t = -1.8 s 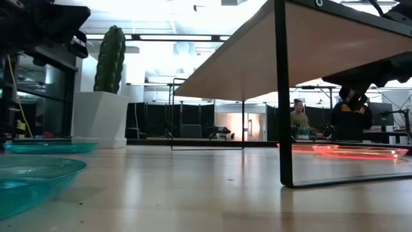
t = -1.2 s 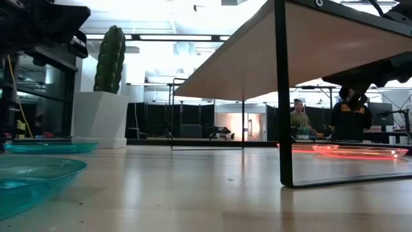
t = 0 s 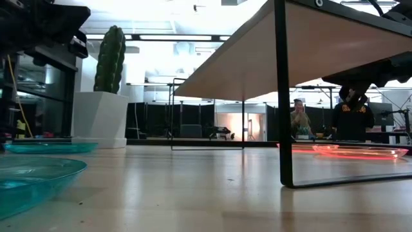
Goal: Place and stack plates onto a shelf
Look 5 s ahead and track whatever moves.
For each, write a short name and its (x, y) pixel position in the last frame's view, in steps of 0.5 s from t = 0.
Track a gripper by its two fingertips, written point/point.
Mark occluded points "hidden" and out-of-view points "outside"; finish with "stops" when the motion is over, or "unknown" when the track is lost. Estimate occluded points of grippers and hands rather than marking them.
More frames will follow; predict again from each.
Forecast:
orange plate: (308, 148) (308, 148) (308, 148) (308, 148) (308, 148) (308, 148) (308, 148) (308, 148) (304, 136) (298, 116) (279, 84)
robot's right gripper: (321, 86)/(321, 86) (321, 86)/(321, 86) (321, 86)/(321, 86) (309, 58)/(309, 58) (298, 51)/(298, 51) (327, 130)/(343, 133) (319, 139)/(336, 141) (318, 155)/(334, 157) (326, 155)/(327, 155) (318, 119)/(318, 119) (297, 59)/(297, 59)

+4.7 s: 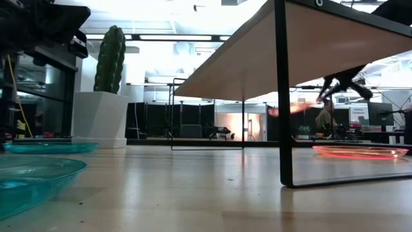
orange plate: (295, 108) (268, 69) (246, 37) hidden hidden hidden hidden hidden hidden hidden hidden
robot's left gripper: (90, 12)/(90, 12) (90, 12)/(90, 12) (90, 12)/(90, 12) (90, 12)/(90, 12) (90, 12)/(90, 12) (90, 12)/(90, 12) (90, 12)/(90, 12) (90, 12)/(90, 12) (91, 12)/(91, 12) outside outside
robot's right gripper: (314, 102)/(314, 102) (286, 31)/(286, 31) (258, 61)/(258, 61) (243, 85)/(243, 85) (243, 92)/(243, 92) (250, 95)/(250, 95) (251, 88)/(251, 88) (250, 43)/(250, 43) (288, 46)/(288, 46) (284, 5)/(284, 5) (284, 6)/(284, 6)

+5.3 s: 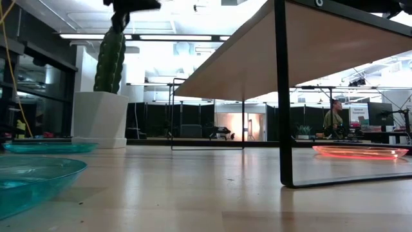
teal plate: (50, 148) (50, 148) (50, 148) (53, 145) (55, 142) (103, 78) (171, 23) (276, 8) (325, 5) hidden hidden
robot's left gripper: (160, 10)/(160, 8) (120, 79)/(125, 71) (90, 121)/(99, 123) (75, 149)/(85, 155) (79, 148)/(79, 148) (92, 66)/(92, 66) outside outside outside (267, 9)/(265, 8) outside
robot's right gripper: (284, 6)/(284, 6) (283, 21)/(283, 21) (284, 30)/(284, 30) (284, 34)/(284, 34) (284, 34)/(284, 34) (284, 34)/(284, 34) (283, 16)/(283, 16) stops

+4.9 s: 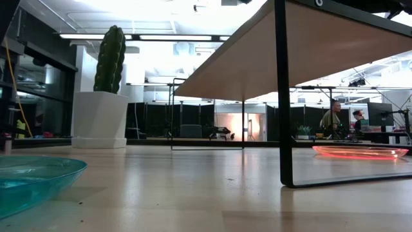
orange plate: (360, 152) (360, 152) (360, 152) (360, 152) (360, 152) (360, 152) (360, 152) (360, 152) (350, 151) (324, 146) (307, 122)
robot's left gripper: (244, 4)/outside outside outside outside outside stops
robot's right gripper: (283, 14)/(283, 14) (304, 56)/(304, 56) (332, 67)/(332, 67) (323, 78)/(323, 78) (321, 75)/(321, 75) (338, 85)/(338, 85) (352, 127)/(355, 127) (352, 146)/(366, 147) (358, 157)/(370, 158) (339, 149)/(339, 149) (331, 122)/(331, 122)

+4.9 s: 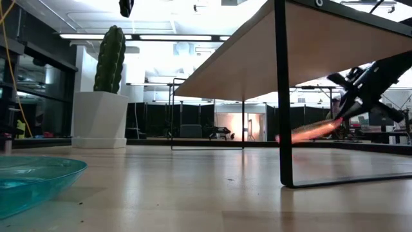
orange plate: (310, 131) (298, 83) hidden hidden hidden hidden hidden hidden hidden hidden (245, 35)
robot's right gripper: (331, 126)/(331, 126) (319, 91)/(319, 91) (296, 71)/(296, 71) (277, 53)/(277, 53) (273, 57)/(273, 57) (273, 58)/(273, 58) (272, 58)/(272, 58) (272, 58)/(272, 58) (272, 58)/(272, 58) (272, 57)/(272, 57) (264, 57)/(264, 57)

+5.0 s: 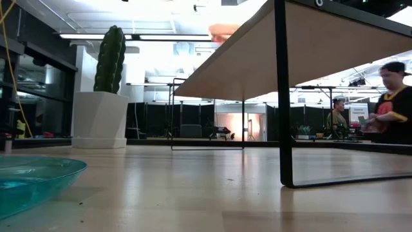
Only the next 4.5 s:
teal plate: (29, 182) (29, 182) (29, 182) (29, 182) (29, 182) (29, 182) (29, 182) (29, 182) (30, 93) (31, 40)
robot's left gripper: outside outside outside outside outside outside (49, 101)/(23, 78) (34, 179)/outside outside outside
robot's right gripper: (264, 57)/(264, 57) (251, 72)/(251, 72) (250, 72)/(250, 72) (246, 63)/(255, 73) (268, 34)/(275, 47) (279, 31)/(285, 44) (282, 36)/(289, 49) (286, 41)/(293, 53) stops

